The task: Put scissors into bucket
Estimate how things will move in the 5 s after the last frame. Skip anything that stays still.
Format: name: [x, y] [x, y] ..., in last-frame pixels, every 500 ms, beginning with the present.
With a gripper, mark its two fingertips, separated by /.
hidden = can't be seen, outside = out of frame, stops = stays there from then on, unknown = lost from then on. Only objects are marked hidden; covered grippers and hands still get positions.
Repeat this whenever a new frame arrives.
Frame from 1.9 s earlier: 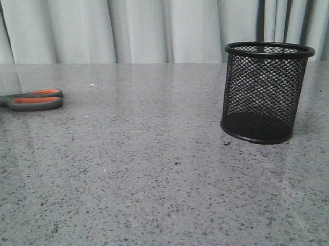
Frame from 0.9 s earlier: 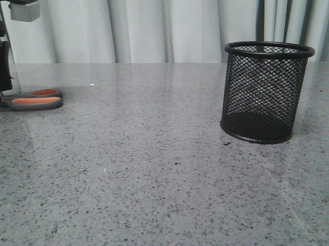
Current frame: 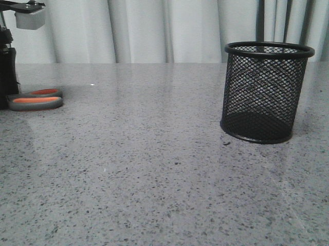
grey and orange scissors: [31, 101] [36, 89] [38, 48] hidden hidden hidden hidden hidden hidden hidden [300, 28]
robot's left gripper: [2, 97]/outside [2, 100]/outside outside outside outside stops

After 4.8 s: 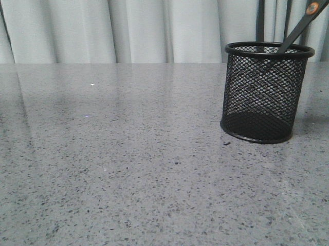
grey and orange scissors: [303, 22] [295, 38] [290, 52] [289, 58] stops

